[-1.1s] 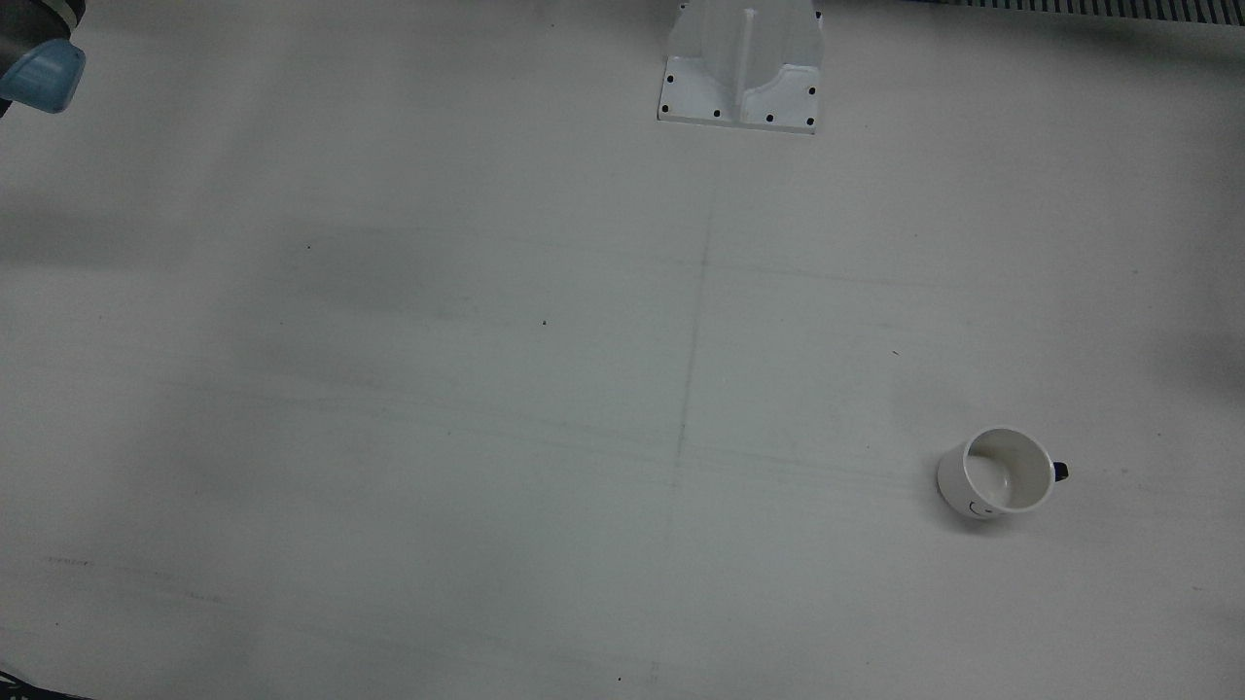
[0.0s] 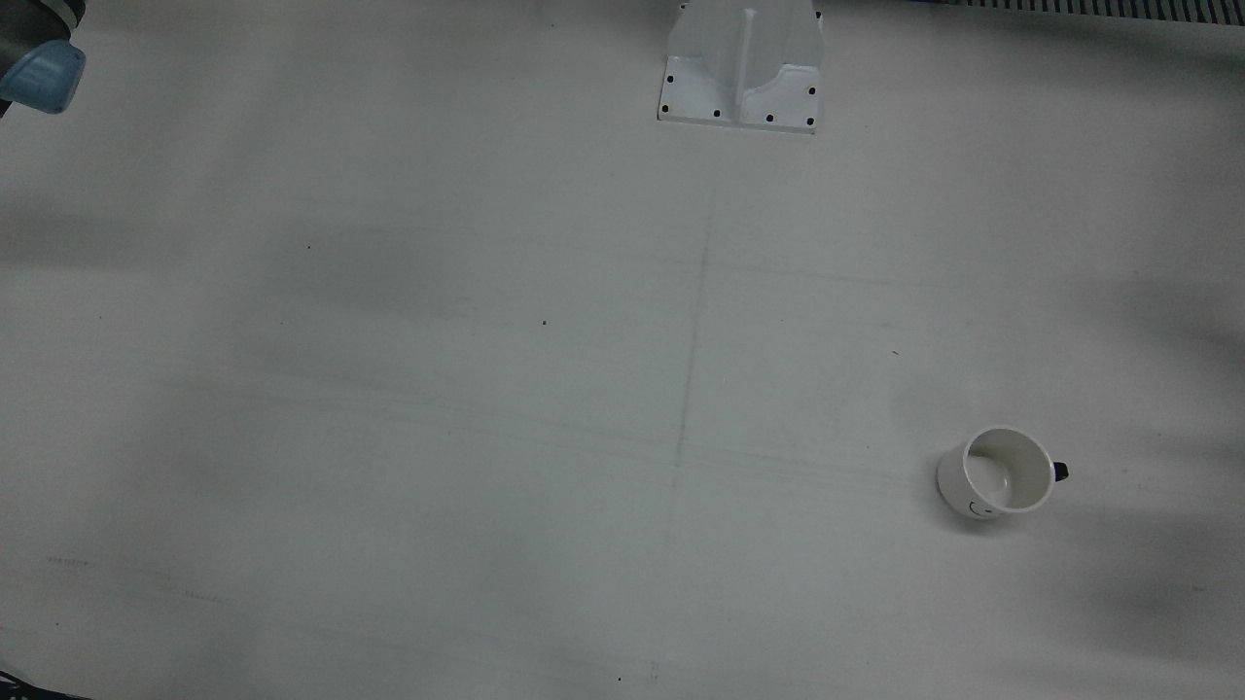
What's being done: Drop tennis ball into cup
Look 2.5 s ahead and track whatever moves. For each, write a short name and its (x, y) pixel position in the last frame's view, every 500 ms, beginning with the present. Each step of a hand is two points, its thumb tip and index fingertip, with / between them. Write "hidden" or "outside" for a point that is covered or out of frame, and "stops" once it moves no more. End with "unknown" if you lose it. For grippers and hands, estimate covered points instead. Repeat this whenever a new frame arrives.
yellow-green tennis ball: hidden hidden hidden (1089, 454) (1021, 467) (982, 474)
five-fingered robot hand: outside outside outside (1086, 414)/(1077, 467) (1124, 413)/(1103, 532) (1146, 412)/(1119, 570)

